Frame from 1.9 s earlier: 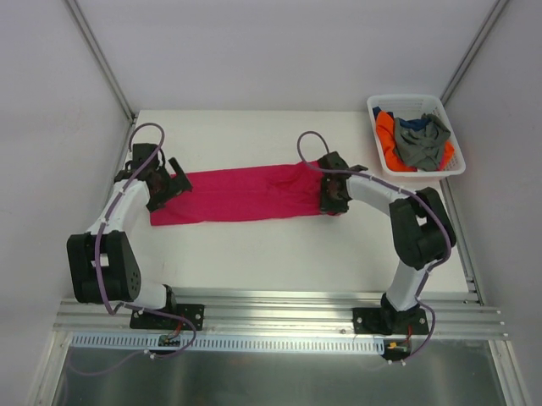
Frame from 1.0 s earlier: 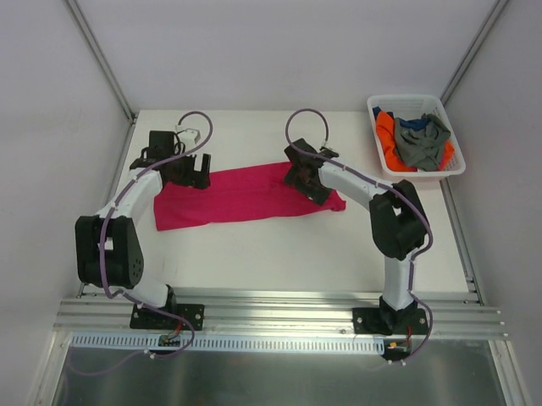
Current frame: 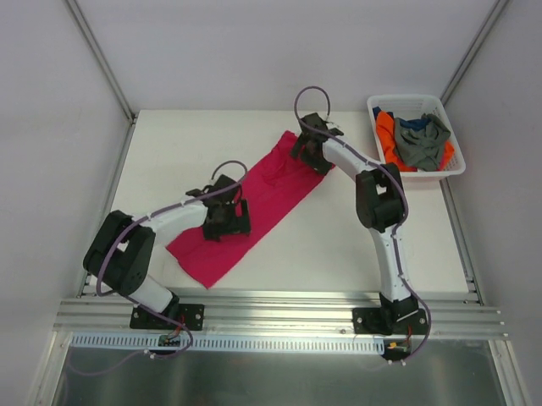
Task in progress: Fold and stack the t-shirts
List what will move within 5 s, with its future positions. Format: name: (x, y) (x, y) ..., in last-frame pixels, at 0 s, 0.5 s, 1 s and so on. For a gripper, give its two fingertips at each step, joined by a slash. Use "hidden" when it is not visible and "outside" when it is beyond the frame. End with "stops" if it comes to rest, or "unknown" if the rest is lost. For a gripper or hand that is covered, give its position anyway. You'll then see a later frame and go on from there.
crimson t-shirt: (250, 208) (257, 217) (257, 217) (260, 215) (272, 204) stops
robot's left gripper: (220, 238)/(247, 234) (248, 251)/(278, 249) (224, 257)/(254, 258) (225, 269)/(255, 271) (252, 258)/(280, 260) (251, 241)/(280, 242) (214, 257)/(236, 244) (215, 283)/(231, 271) (221, 281)/(237, 273) (225, 272)/(235, 267) (228, 271)/(234, 267)
robot's right gripper: (297, 159)/(318, 172) (274, 143)/(298, 149) (273, 148)/(299, 152) (265, 167)/(290, 170) (269, 147)/(292, 152) (269, 124)/(294, 128) (305, 214)/(330, 220) (287, 277)/(306, 281) (285, 283)/(293, 285) (287, 284)/(296, 287) (289, 285)/(297, 287)

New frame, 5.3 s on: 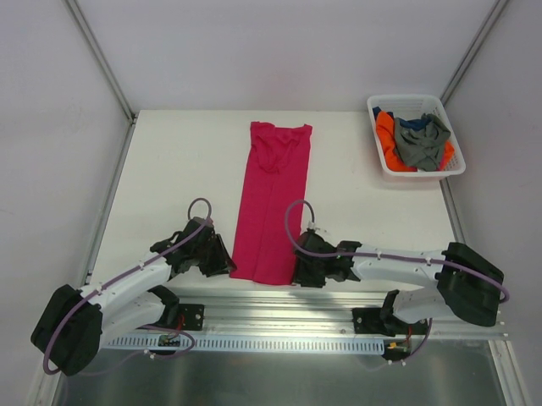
crimson t-shirt: (272, 204) (273, 195) (274, 187) (275, 181) (275, 178) stops
robot's left gripper: (228, 270)/(235, 267) (232, 269)/(233, 269) (237, 252)/(237, 252) (243, 201)/(244, 201) (247, 184)/(247, 184) (247, 176)/(247, 176) (247, 176)/(248, 176) (247, 177)/(247, 177) (241, 177)/(253, 172) (234, 161)/(255, 152) (226, 214)/(250, 203)
robot's right gripper: (292, 282)/(301, 284) (292, 282)/(292, 282) (298, 264)/(298, 264) (302, 214)/(302, 214) (300, 192)/(300, 192) (301, 182)/(301, 182) (302, 184)/(302, 184) (303, 181)/(303, 181) (300, 180)/(305, 181) (293, 167)/(305, 170) (270, 197)/(284, 197)

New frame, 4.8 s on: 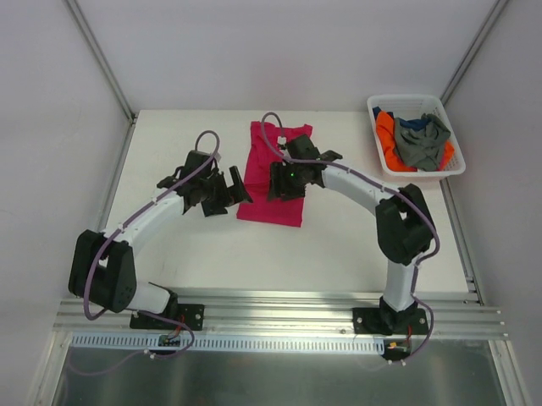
crimson t-shirt: (275, 175) (275, 175) (275, 175) (275, 175) (275, 175) (275, 175) (275, 175) (275, 175) (274, 192) (271, 211) (268, 209)
robot's left gripper: (228, 210)/(252, 200) (224, 214)/(248, 203) (223, 216)/(246, 205) (227, 195)/(251, 190) (227, 219)/(251, 208) (229, 222)/(248, 211) (233, 224)/(246, 217) (241, 217)/(243, 216) (242, 234)/(243, 234) (237, 256)/(238, 255) (235, 211)/(236, 211)
robot's right gripper: (269, 199)/(282, 199) (272, 191)/(286, 190) (273, 157)/(288, 157) (335, 107)/(362, 112) (300, 195)/(324, 199) (288, 215)/(310, 221) (291, 223)/(305, 227) (294, 226)/(296, 227) (298, 239)/(298, 239) (303, 265)/(303, 265) (307, 222)/(307, 222)

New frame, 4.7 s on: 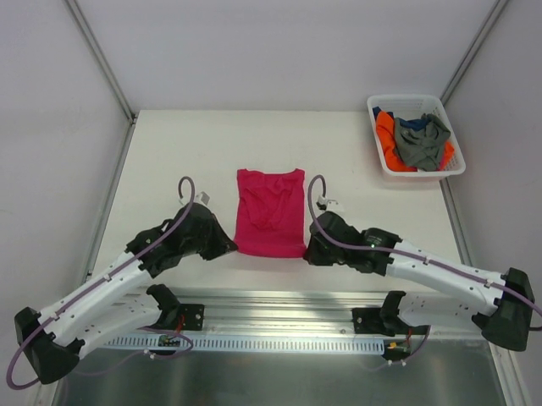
crimson t-shirt: (270, 214) (268, 206) (269, 204) (269, 200) (270, 192) (270, 184) (271, 182) stops
robot's left gripper: (235, 246)/(236, 246) (236, 201)/(237, 200) (243, 185)/(244, 184) (241, 181)/(242, 180) (241, 168)/(242, 168) (241, 155)/(241, 155) (242, 152)/(242, 152) (244, 157)/(245, 156) (228, 148)/(245, 136) (259, 149)/(260, 149) (250, 167)/(255, 163)
robot's right gripper: (305, 255)/(305, 255) (305, 213)/(305, 213) (305, 193)/(305, 193) (299, 180)/(299, 180) (299, 173)/(299, 173) (303, 156)/(303, 156) (298, 149)/(298, 149) (300, 151)/(300, 151) (295, 135)/(311, 137) (295, 147)/(296, 147) (298, 157)/(300, 158)

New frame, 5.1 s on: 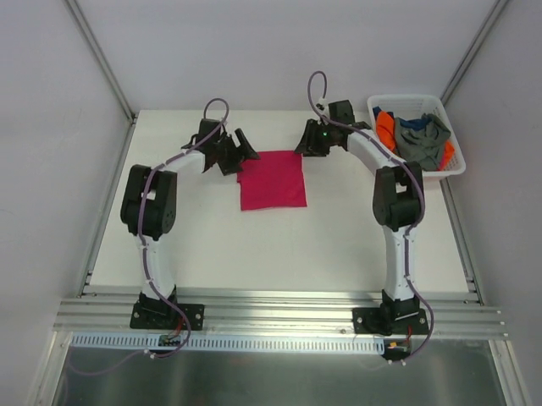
crimson t-shirt: (272, 179) (272, 179) (272, 179) (249, 167) (181, 139) (167, 136) (161, 135) stops
robot's left gripper: (243, 167)/(259, 156) (233, 173)/(253, 164) (241, 181)/(252, 176) (225, 161)/(226, 161) (160, 133)/(161, 133) (146, 134)/(148, 133) (122, 128)/(140, 127) (124, 113)/(146, 107) (158, 136)/(176, 124) (182, 137)/(208, 128) (172, 200)/(197, 191)
robot's right gripper: (295, 152)/(303, 154) (319, 179)/(338, 181) (339, 199)/(361, 202) (347, 196)/(372, 200) (343, 179)/(367, 186) (341, 167)/(364, 174) (333, 164)/(357, 171) (328, 166)/(352, 172) (337, 153)/(363, 160) (355, 133)/(385, 137) (362, 186)/(392, 191)

